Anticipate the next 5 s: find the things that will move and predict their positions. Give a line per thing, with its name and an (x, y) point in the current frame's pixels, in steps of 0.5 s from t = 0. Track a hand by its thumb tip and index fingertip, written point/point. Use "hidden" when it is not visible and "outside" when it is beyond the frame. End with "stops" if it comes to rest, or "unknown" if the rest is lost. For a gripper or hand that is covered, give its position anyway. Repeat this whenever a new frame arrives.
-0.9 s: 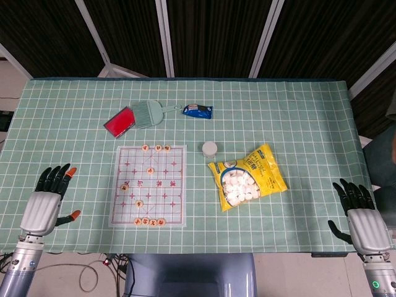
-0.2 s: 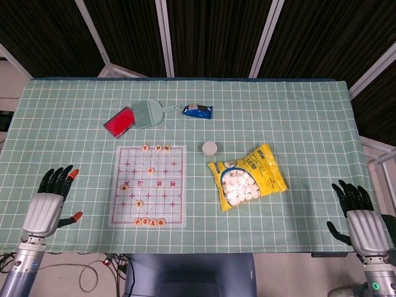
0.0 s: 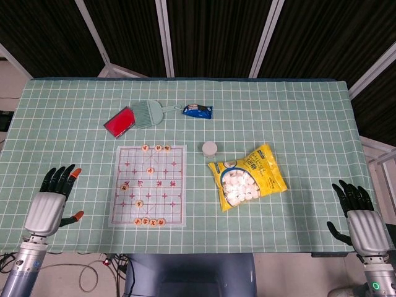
left robot hand: (84, 212)/(80, 169) (93, 193)/(94, 152) (127, 183)/(129, 161) (142, 180)/(146, 161) (146, 178)/(149, 161) (149, 177)/(151, 163) (150, 176)/(152, 164) (151, 176)/(153, 165) (151, 175)/(153, 166) (152, 170)/(153, 161) (153, 169)/(155, 161)

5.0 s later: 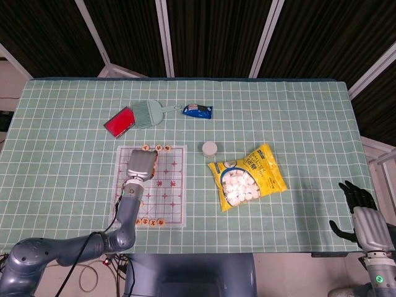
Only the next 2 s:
left robot hand: (153, 169)/(155, 161) (153, 169)/(155, 161) (153, 169)/(155, 161) (154, 169)/(156, 157) (155, 169)/(157, 151)

